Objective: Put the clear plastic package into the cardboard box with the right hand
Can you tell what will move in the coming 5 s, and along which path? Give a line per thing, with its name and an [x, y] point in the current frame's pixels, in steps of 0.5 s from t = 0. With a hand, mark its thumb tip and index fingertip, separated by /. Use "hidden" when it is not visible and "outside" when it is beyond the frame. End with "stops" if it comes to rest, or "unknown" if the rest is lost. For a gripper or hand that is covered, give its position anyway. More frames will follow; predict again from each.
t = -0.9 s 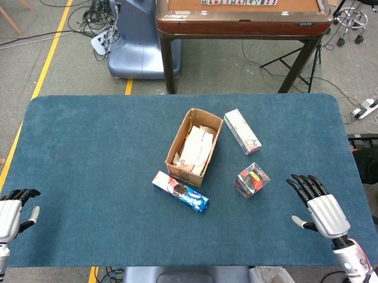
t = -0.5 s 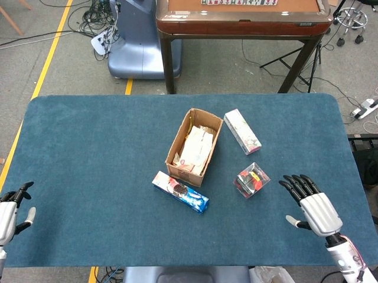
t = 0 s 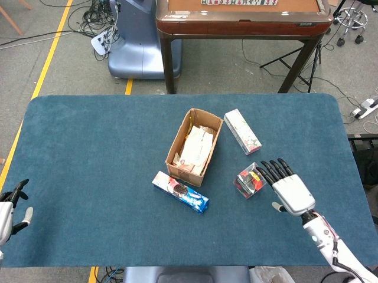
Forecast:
clear plastic package: [252, 180] [252, 180] [252, 180] [250, 181] [232, 173] [207, 156] [196, 148] [196, 147] [195, 150] stops
left robot hand: [30, 208]/[28, 180] [26, 209]/[22, 180] [22, 209]/[18, 180] [23, 209]/[20, 180] [23, 209]/[19, 180] [23, 210]/[19, 181] [22, 210]/[18, 182] [23, 211]/[19, 182] [23, 211]/[20, 182] [24, 211]/[21, 183] [25, 210]/[24, 184]
right robot hand: [273, 204]/[256, 168] [258, 194]/[239, 159] [250, 196]/[232, 163] [249, 196]/[238, 170] [237, 192]/[224, 163] [213, 175]/[199, 147] [203, 166]/[188, 139] [204, 165]/[182, 130] [203, 165]/[181, 125] [235, 175]/[218, 135] [280, 197]/[270, 158]

